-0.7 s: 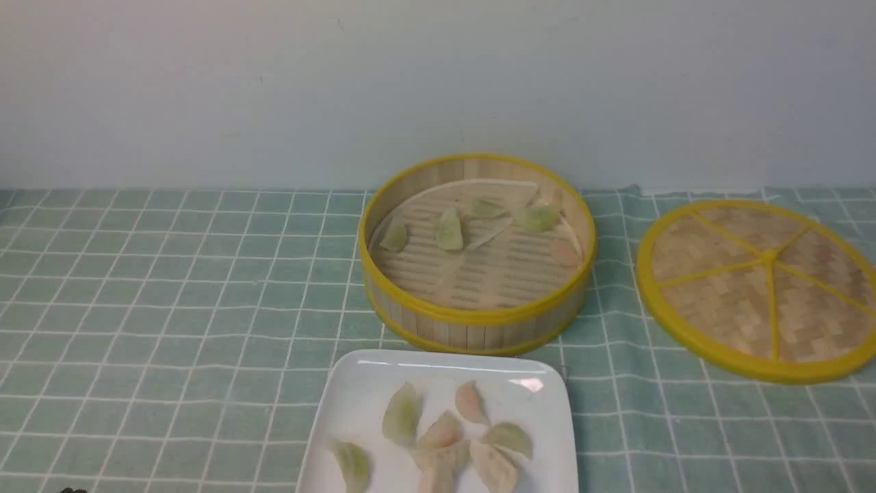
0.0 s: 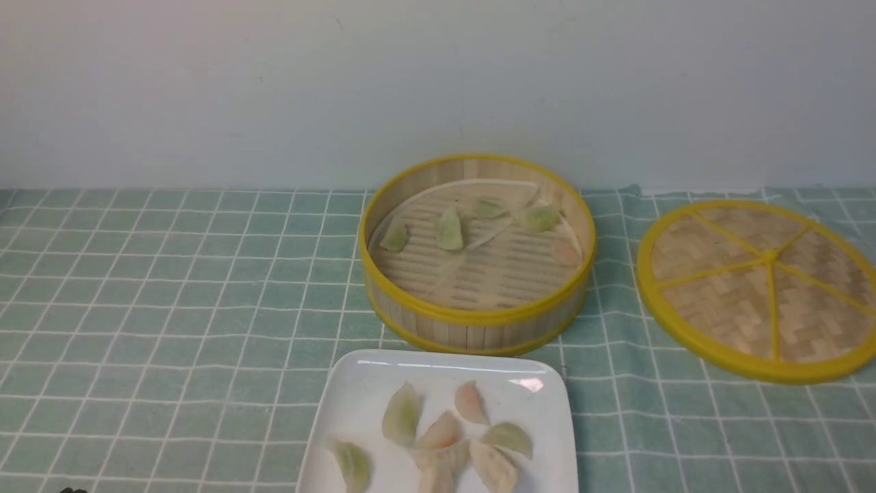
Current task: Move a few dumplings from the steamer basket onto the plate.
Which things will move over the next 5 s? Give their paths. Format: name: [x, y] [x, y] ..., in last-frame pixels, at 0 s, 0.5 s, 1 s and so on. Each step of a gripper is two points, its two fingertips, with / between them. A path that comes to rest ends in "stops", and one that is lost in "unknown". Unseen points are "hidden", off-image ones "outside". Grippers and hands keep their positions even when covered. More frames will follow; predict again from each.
robot's right gripper: outside outside outside [733, 213]/[733, 213] [573, 212]/[594, 201] [526, 249]/[559, 225] [537, 270]/[568, 246] [529, 243]/[543, 234] [437, 238]/[454, 230] outside/[411, 473] [397, 217]/[441, 194]

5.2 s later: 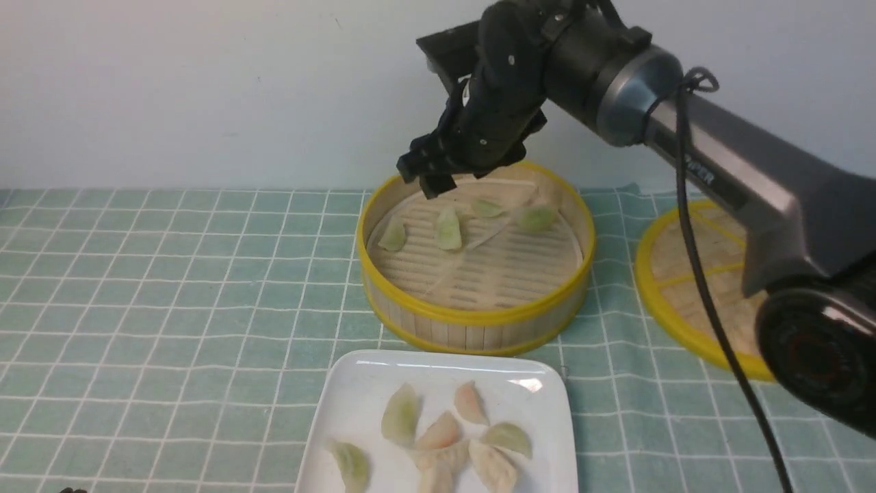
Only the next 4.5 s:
green dumpling: [449, 230] [460, 234] [478, 271] [509, 374] [531, 407] stops
robot's right gripper: [425, 194]/[467, 177] [426, 239]/[460, 226] [431, 206]/[455, 198] [481, 402]/[506, 384] [502, 391]/[541, 363] [690, 183]/[690, 183] outside outside outside outside

